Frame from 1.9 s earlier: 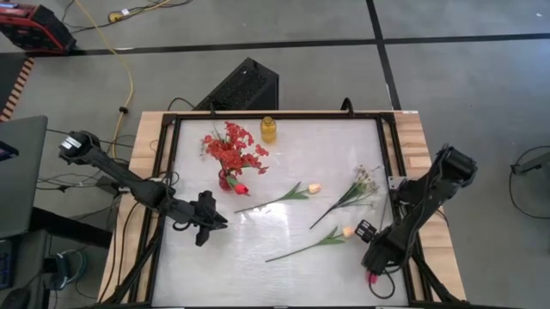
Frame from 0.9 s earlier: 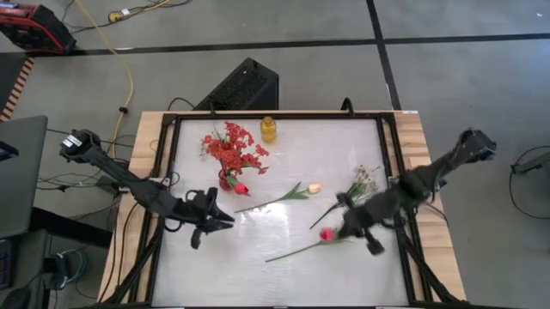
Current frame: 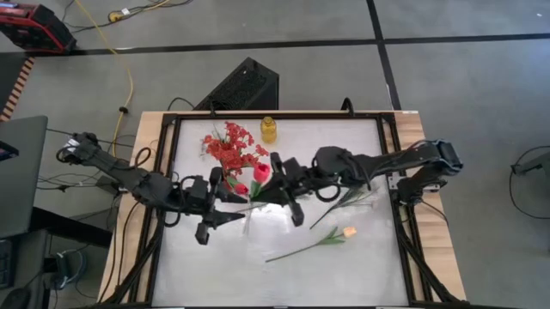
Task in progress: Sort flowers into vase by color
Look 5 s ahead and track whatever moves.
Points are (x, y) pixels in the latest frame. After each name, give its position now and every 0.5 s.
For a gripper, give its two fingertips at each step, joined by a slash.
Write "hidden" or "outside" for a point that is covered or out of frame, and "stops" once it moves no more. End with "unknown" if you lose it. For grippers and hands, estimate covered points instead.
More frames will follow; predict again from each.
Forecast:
red tulip: (255, 191) (242, 193) (237, 187) (200, 154) (192, 135) (189, 138) (191, 138) (207, 145) (208, 146) (207, 153) (206, 161)
robot's left gripper: (247, 202)/(245, 214) (247, 202)/(246, 211) (244, 211)/(244, 211) (214, 167)/(214, 167) (205, 144)/(205, 144) (204, 148)/(204, 148) (205, 147)/(205, 147) (216, 155)/(216, 155) (217, 155)/(219, 159) (215, 154)/(220, 161) (211, 169)/(215, 178)
robot's right gripper: (251, 199)/(251, 198) (239, 199)/(239, 198) (241, 201)/(239, 193) (267, 195)/(262, 180) (282, 197)/(281, 180) (283, 194)/(284, 179) (286, 191)/(288, 177) (288, 191)/(290, 176) (293, 193)/(295, 178) (297, 202)/(299, 187) (299, 202)/(300, 187)

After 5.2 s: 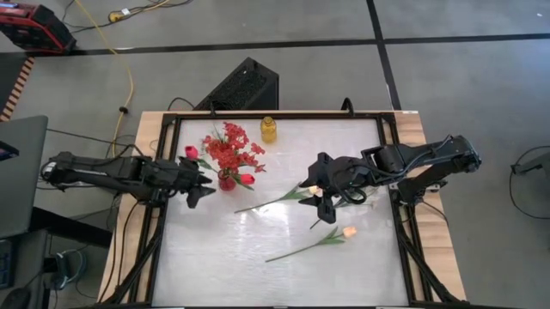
red tulip: (205, 164) (200, 159) (196, 155) stops
white flower sprig: (353, 192) (353, 192) (353, 192) (353, 192) (353, 192) (356, 152) (358, 112) (339, 90) (306, 79) (283, 77) (277, 84)
robot's left gripper: (212, 182)/(215, 190) (206, 191)/(206, 200) (219, 204)/(212, 217) (233, 222)/(227, 235) (228, 223)/(221, 236) (227, 198)/(225, 211) (231, 193)/(229, 205) (224, 193)/(215, 208) (223, 173)/(217, 189) (220, 165)/(214, 178) (220, 162)/(216, 175)
robot's right gripper: (299, 203)/(300, 188) (312, 219)/(312, 203) (324, 227)/(329, 215) (330, 202)/(342, 204) (339, 196)/(350, 200) (346, 187)/(347, 187) (350, 131)/(350, 131) (325, 114)/(326, 113) (290, 96)/(290, 95) (275, 89)/(275, 88) (271, 95)/(271, 95)

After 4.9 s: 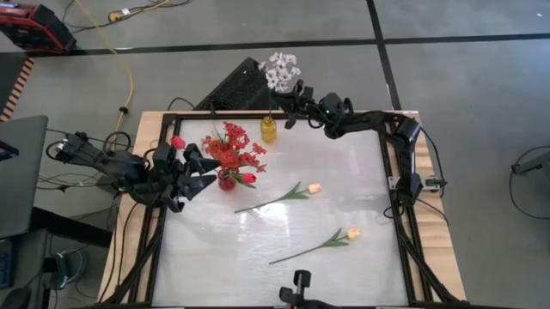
white flower sprig: (277, 82) (279, 92) (281, 102) (283, 112) stops
white flower sprig: (229, 152) (229, 152) (229, 152) (229, 152) (229, 152) (229, 152) (231, 152) (239, 157) stops
robot's left gripper: (220, 163)/(216, 176) (220, 163)/(216, 177) (218, 166)/(213, 179) (213, 144)/(212, 158) (209, 121)/(206, 134) (205, 117)/(199, 129) (205, 115)/(200, 126) (190, 109)/(183, 123) (190, 114)/(182, 128) (194, 115)/(185, 129) (197, 118)/(188, 130)
robot's right gripper: (272, 94)/(272, 93) (270, 100)/(271, 97) (280, 117)/(281, 109) (297, 141)/(298, 133) (282, 168)/(285, 160) (262, 169)/(267, 161) (264, 175)/(265, 173) (267, 160)/(267, 160) (290, 146)/(291, 145) (272, 170)/(274, 166) (253, 174)/(257, 165)

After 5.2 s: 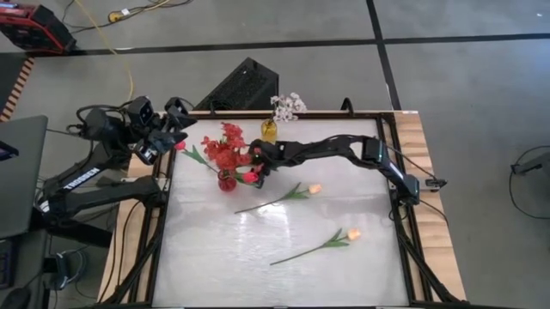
white flower sprig: (241, 159) (252, 159) (281, 156) (279, 129) (269, 97) (258, 65) (238, 64) (234, 70) (220, 64) (236, 71) (251, 77)
robot's left gripper: (194, 120)/(184, 133) (180, 119)/(171, 132) (180, 119)/(172, 133) (181, 111)/(175, 125) (197, 109)/(190, 125) (243, 118)/(238, 133) (248, 120)/(245, 134) (252, 124)/(251, 130) (242, 125)/(242, 125) (246, 129)/(246, 129) (254, 137)/(254, 137)
robot's right gripper: (253, 175)/(257, 167) (269, 171)/(269, 171) (299, 167)/(299, 167) (317, 156)/(317, 156) (322, 107)/(322, 107) (270, 100)/(270, 100) (246, 112)/(246, 112) (245, 113)/(245, 111) (247, 118)/(246, 110) (251, 117)/(254, 97) (247, 119)/(250, 99)

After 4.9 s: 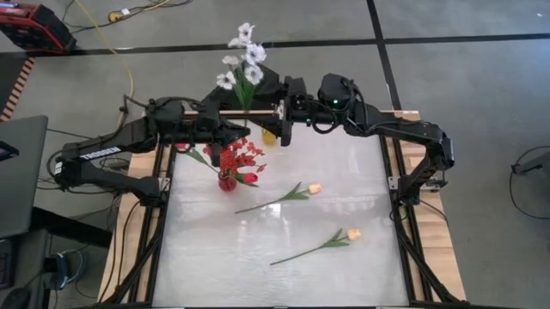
white flower sprig: (244, 74) (265, 83) (268, 79) (278, 85) (300, 96) (339, 45) (304, 33) (287, 54) (273, 72) (275, 81) (276, 90)
robot's left gripper: (249, 132)/(249, 132) (255, 137)/(255, 137) (254, 138)/(254, 140) (211, 113)/(213, 125) (194, 112)/(196, 124) (209, 115)/(211, 127) (214, 117)/(218, 127) stops
robot's right gripper: (250, 119)/(252, 98) (248, 124)/(249, 105) (249, 113)/(249, 110) (257, 101)/(258, 100) (281, 128)/(282, 127) (314, 50)/(314, 50) (287, 52)/(287, 52) (267, 80)/(268, 80) (265, 89)/(265, 89) (264, 97)/(265, 96) (266, 103)/(266, 100)

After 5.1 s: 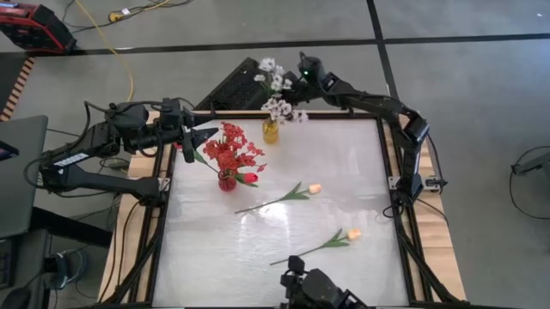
peach tulip: (326, 244) (326, 244) (326, 244) (326, 244) (326, 244) (326, 244) (326, 244) (326, 244) (326, 245) (323, 231) (318, 206)
robot's left gripper: (213, 118)/(217, 129) (213, 117)/(217, 129) (214, 119)/(218, 131) (218, 135)/(218, 149) (217, 153)/(211, 169) (216, 153)/(210, 169) (216, 152)/(210, 167) (223, 147)/(219, 161) (230, 146)/(227, 160) (230, 151)/(226, 165) (259, 166)/(256, 173)
robot's right gripper: (268, 103)/(269, 100) (279, 107)/(281, 97) (300, 96)/(303, 85) (310, 124)/(318, 119) (304, 203)/(316, 199) (320, 241)/(332, 244) (316, 242)/(327, 245) (318, 249)/(320, 237) (330, 250)/(327, 239) (337, 244)/(336, 244) (307, 182)/(307, 182)

